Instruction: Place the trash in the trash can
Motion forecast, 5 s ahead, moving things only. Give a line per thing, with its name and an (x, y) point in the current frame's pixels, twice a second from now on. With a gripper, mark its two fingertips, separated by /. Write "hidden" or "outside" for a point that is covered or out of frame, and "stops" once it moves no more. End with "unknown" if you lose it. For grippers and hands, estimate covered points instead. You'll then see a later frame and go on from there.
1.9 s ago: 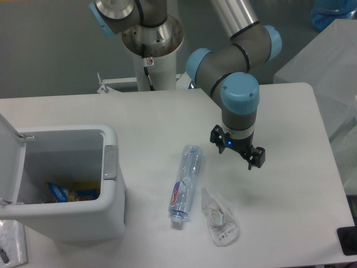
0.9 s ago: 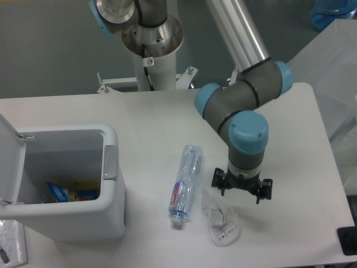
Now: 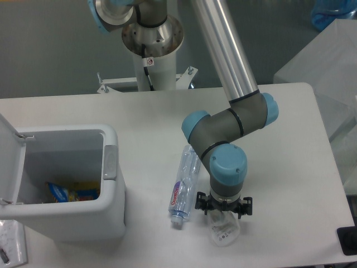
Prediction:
crumpled plastic wrapper: (221, 219) (228, 226) (229, 232) (182, 217) (122, 196) (68, 182) (65, 186) (84, 186) stops
gripper: (238, 215)/(207, 211) (231, 217)/(230, 217) (235, 223)/(235, 223) (209, 219)/(209, 219) (159, 199)/(159, 199) (78, 175)/(72, 172) (82, 178)/(40, 155) (128, 182)/(84, 164) (215, 207)/(176, 197) (217, 221)/(182, 215) (205, 223)/(173, 217)

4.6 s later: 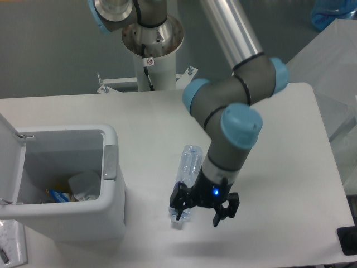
clear plastic bottle: (185, 185) (185, 185) (185, 185) (184, 186) (185, 186) (193, 186) (205, 186) (218, 186) (161, 150) (104, 114) (71, 134)
gripper: (215, 223)/(181, 217) (203, 223)/(172, 217) (192, 220)/(162, 214) (184, 218)/(172, 216) (181, 219)/(177, 218) (195, 226)/(191, 225) (223, 235)/(219, 235) (226, 209)/(221, 208) (182, 166)/(176, 163) (101, 113)/(95, 107) (30, 130)/(25, 123)

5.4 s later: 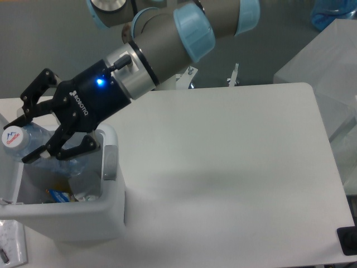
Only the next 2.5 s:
clear plastic bottle: (45, 150) (61, 173) (77, 196) stops
gripper: (23, 155)/(17, 145) (52, 182)/(25, 140) (152, 191)/(118, 156) (247, 186)/(209, 161) (281, 190)/(243, 175) (283, 188)/(248, 175)

